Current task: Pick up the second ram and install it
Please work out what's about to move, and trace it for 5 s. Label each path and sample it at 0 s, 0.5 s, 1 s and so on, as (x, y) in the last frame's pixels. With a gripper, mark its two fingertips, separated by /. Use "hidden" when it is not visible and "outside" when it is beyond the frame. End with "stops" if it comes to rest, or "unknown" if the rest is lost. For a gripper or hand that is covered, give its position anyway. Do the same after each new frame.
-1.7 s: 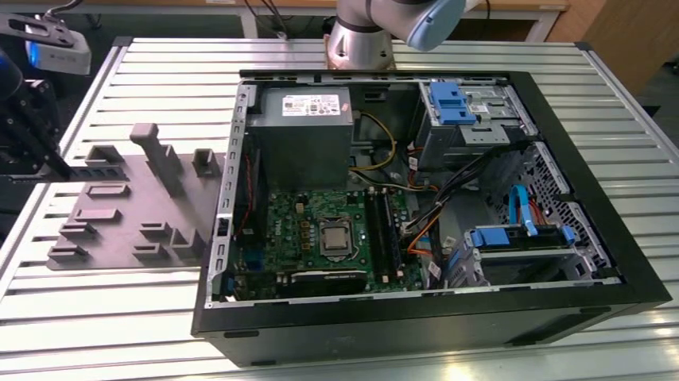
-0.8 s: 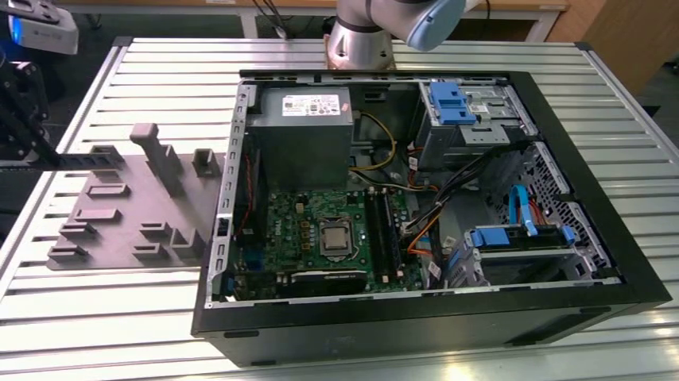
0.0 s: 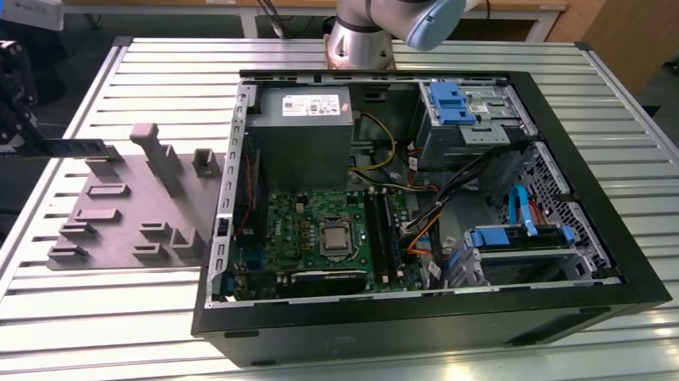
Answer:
blue RAM stick: (42, 148) (34, 139) (26, 130) (18, 121) (15, 117) (18, 117) (33, 117) (50, 117) (67, 117) (84, 117) (101, 117)
gripper: (37, 151)/(36, 154) (28, 141)/(26, 144) (19, 130)/(17, 133) (11, 123)/(9, 126) (11, 122)/(9, 125) (15, 122)/(13, 125) (30, 122)/(28, 125) (47, 122)/(45, 125) (65, 121)/(63, 124) (83, 121)/(81, 124) (99, 121)/(97, 124)

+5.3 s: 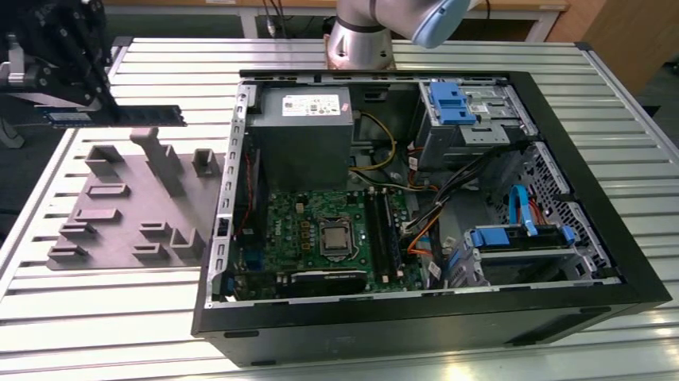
blue RAM stick: (111, 116) (131, 116) (150, 116) (170, 115) (190, 115) (207, 114) (231, 114) (254, 113) (276, 113) (298, 113) (317, 112)
gripper: (108, 121)/(107, 124) (126, 120)/(125, 123) (146, 120)/(145, 123) (166, 120)/(165, 123) (185, 119)/(184, 122) (205, 119)/(205, 122) (226, 119)/(226, 122) (247, 118)/(246, 121) (268, 118)/(268, 121) (290, 118)/(290, 120) (311, 117)/(311, 120)

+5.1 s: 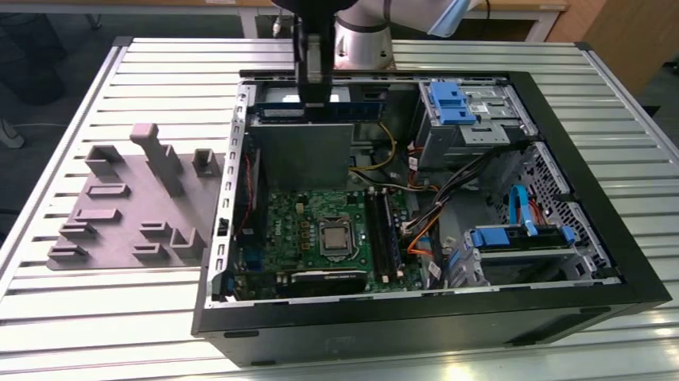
blue RAM stick: (320, 112) (335, 112) (341, 113) (342, 114) (356, 115) (370, 115) (377, 115) stops
gripper: (316, 117)/(316, 120) (331, 117)/(331, 120) (332, 117)/(332, 120) (332, 119)/(332, 122) (341, 120)/(341, 123) (361, 120)/(361, 123) (367, 120)/(368, 123) stops

